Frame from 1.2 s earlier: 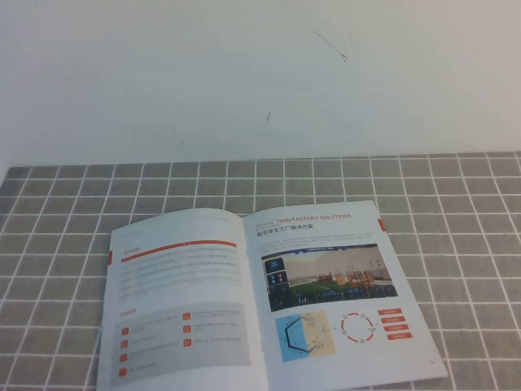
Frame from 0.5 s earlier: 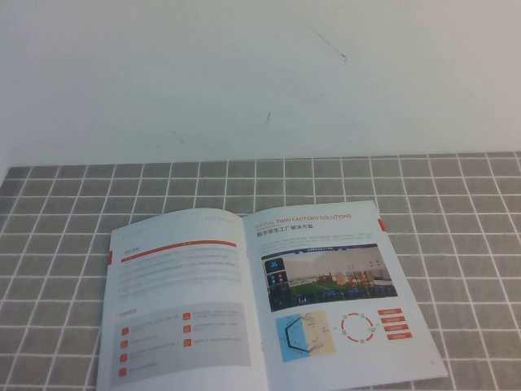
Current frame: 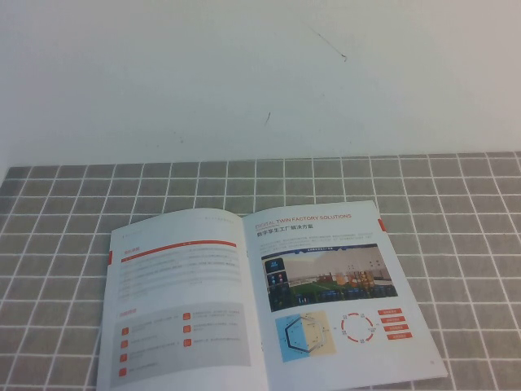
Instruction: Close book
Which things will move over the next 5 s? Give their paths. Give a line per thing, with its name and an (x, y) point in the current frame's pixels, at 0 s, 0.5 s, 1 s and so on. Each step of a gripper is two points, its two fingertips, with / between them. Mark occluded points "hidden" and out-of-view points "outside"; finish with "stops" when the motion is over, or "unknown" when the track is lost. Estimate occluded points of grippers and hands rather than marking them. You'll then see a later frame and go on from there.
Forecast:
white logistics booklet: (264, 300) (264, 300) (264, 300) (264, 300) (264, 300) (264, 300) (264, 300) (264, 300) (264, 300) (274, 298) (303, 294)
left gripper: outside outside outside outside outside (72, 323)/(72, 342) (104, 302)/(103, 318) (121, 299)/(119, 313) (123, 309)/(122, 322) (148, 302)/(148, 316) (207, 257)/(206, 272)
right gripper: outside outside outside outside outside (512, 249)/(517, 266) (438, 284)/(444, 298) (397, 314)/(403, 325) (396, 318)/(402, 330) (396, 318)/(403, 330) (418, 292)/(426, 304)

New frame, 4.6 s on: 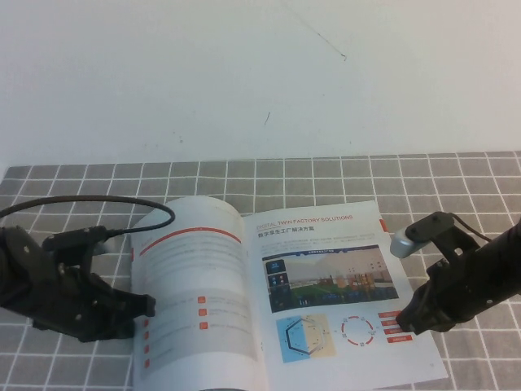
white logistics booklet: (277, 298) (310, 293) (344, 288) (344, 291) stops
left gripper: (155, 300)/(154, 314) (220, 246)/(219, 261) (285, 193)/(284, 209) (172, 208)/(170, 223) (82, 220)/(79, 234) outside outside (13, 377)/(12, 386) (7, 383)/(7, 389) outside outside
right gripper: (396, 319)/(403, 330) (424, 286)/(432, 298) (451, 253)/(462, 266) outside outside outside outside outside outside outside outside

